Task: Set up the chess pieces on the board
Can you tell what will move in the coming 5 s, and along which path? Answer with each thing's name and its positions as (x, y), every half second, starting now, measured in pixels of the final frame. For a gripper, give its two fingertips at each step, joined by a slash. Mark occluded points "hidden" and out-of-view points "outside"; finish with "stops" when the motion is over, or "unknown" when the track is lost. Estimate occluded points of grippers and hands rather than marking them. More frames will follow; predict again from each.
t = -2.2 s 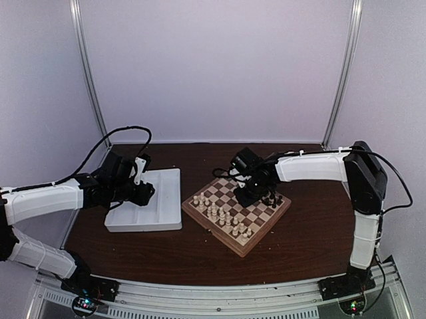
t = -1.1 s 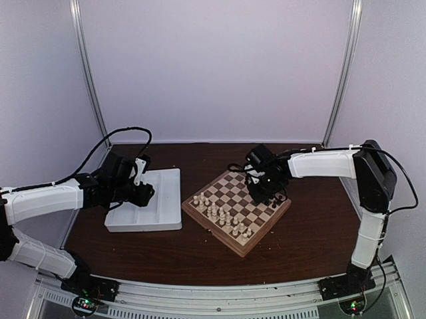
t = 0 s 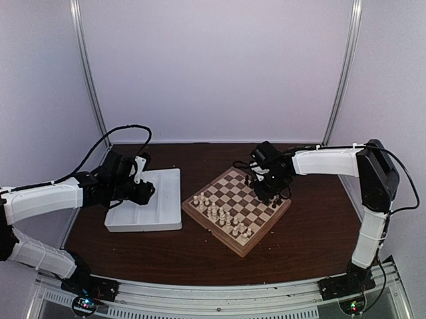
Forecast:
robot's left gripper: (140, 185)/(154, 190) (127, 183)/(139, 186) (120, 184)/(128, 183) (123, 191)/(129, 187) (122, 194)/(126, 190) (122, 191)/(126, 187) (125, 190)/(129, 186) (127, 189)/(129, 187) (122, 191)/(123, 190) (123, 186)/(129, 182) (130, 177)/(137, 177)
robot's right gripper: (260, 196)/(265, 193) (258, 176)/(264, 174) stops

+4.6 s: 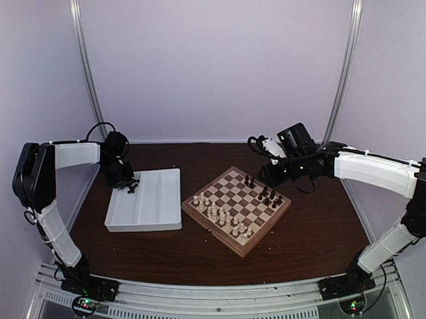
black pawn: (132, 190) (132, 190) (131, 190) (132, 193) (132, 197) stops
black pawn: (130, 192) (130, 192) (130, 192) (130, 195) (131, 200) stops
robot's left gripper: (123, 185)/(130, 182) (131, 178)/(138, 179) (131, 185)/(137, 186) (132, 188)/(135, 189) (132, 193)/(134, 193) (141, 189)/(143, 189) (168, 185)/(170, 187) (214, 176)/(216, 178) (240, 187)/(242, 189) (242, 197)/(244, 199) (240, 200)/(243, 203)
robot's right gripper: (258, 177)/(264, 175) (258, 177)/(264, 174) (259, 178)/(264, 175) (259, 177)/(264, 174) (254, 178)/(259, 175) (232, 184)/(237, 181) (212, 187)/(217, 185) (247, 171)/(253, 170) (271, 176)/(277, 176) (275, 178)/(280, 178) (275, 178)/(280, 178)

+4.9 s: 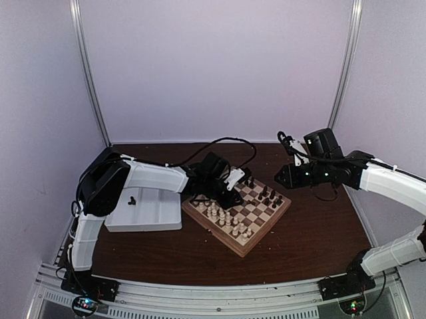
black pawn: hidden hidden hidden (252, 201) (252, 203) hidden hidden (248, 202) hidden (249, 180) (249, 180)
robot's left gripper: (240, 200)/(243, 203) (239, 200)/(242, 205) (243, 199)/(245, 206) (252, 193)/(254, 200) (250, 198)/(252, 204) (250, 202)/(251, 207) (250, 204)/(250, 207) (244, 202)/(245, 205) (243, 184)/(243, 188) (245, 181)/(245, 184) (246, 179)/(247, 182)
robot's right gripper: (275, 178)/(280, 178) (272, 183)/(277, 182) (276, 185)/(281, 184) (284, 178)/(289, 177) (292, 173)/(298, 172) (292, 173)/(298, 172) (292, 173)/(297, 172) (283, 179)/(288, 178) (260, 178)/(265, 180) (251, 177)/(255, 181) (249, 177)/(251, 179)

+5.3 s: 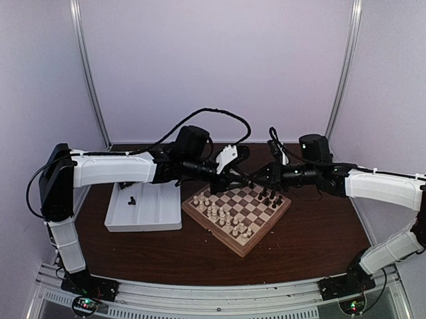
black pawn: (249, 180) (249, 184) (249, 187) (250, 189) (252, 191) stops
robot's left gripper: (245, 177)/(247, 184) (213, 174)/(218, 185) (163, 177)/(174, 184) (147, 177)/(159, 182) (146, 179)/(158, 184) (146, 180)/(158, 186) (144, 181)/(157, 186) (128, 188)/(139, 189) (122, 197)/(131, 194) (125, 193)/(131, 191) (129, 198)/(134, 196)
robot's right gripper: (250, 178)/(251, 179) (253, 173)/(255, 173) (250, 183)/(252, 182) (250, 187)/(252, 186) (253, 189)/(255, 188) (253, 191)/(257, 189) (252, 191)/(258, 187) (248, 176)/(254, 172) (248, 172)/(254, 168) (251, 173)/(257, 169) (252, 173)/(258, 168)

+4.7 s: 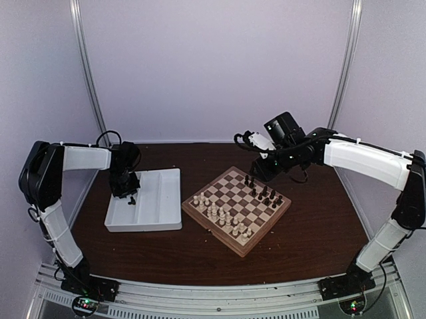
black pawn: (132, 200) (132, 200) (138, 191) (144, 182) (150, 173) (156, 163) (161, 158) stops
black pawn: (131, 203) (131, 203) (137, 194) (143, 184) (150, 175) (156, 167) (161, 162) stops
robot's left gripper: (126, 196)/(131, 194) (131, 197)/(132, 197) (124, 188)/(126, 188) (132, 180)/(134, 180) (150, 163)/(151, 163) (158, 151)/(158, 150) (164, 152)/(163, 151) stops
robot's right gripper: (252, 173)/(258, 168) (251, 172)/(257, 168) (248, 173)/(254, 169) (234, 177)/(240, 174) (194, 183)/(204, 179) (171, 170)/(180, 168) (162, 162)/(167, 161) (161, 162)/(164, 162) (164, 169)/(167, 168) (166, 166)/(169, 166) (166, 165)/(169, 164)

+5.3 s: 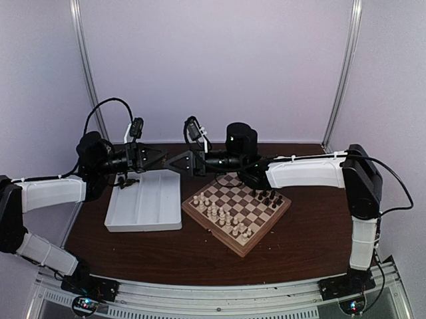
black pawn: (164, 158) (166, 158) (166, 158) (167, 157) (159, 160) (142, 171) (131, 191) (125, 207) (127, 209) (128, 209) hidden
black pawn: (164, 161) hidden hidden hidden hidden hidden hidden hidden (216, 223) stops
robot's left gripper: (167, 152)/(167, 151) (169, 153)/(169, 152) (170, 153)/(170, 152) (170, 151)/(170, 150) (170, 142)/(170, 142) (148, 158)/(149, 157) (122, 195)/(124, 195) (124, 202)/(129, 202) (144, 189)/(156, 189) (157, 196)/(165, 195) (183, 210)/(188, 212)
robot's right gripper: (165, 165)/(169, 164) (164, 162)/(168, 161) (164, 163)/(168, 162) (165, 164)/(167, 163) (167, 171)/(169, 170) (184, 190)/(188, 188) (200, 194)/(205, 189) (208, 198)/(213, 193) (216, 201)/(220, 192) (219, 199)/(225, 190) (224, 206)/(230, 200)

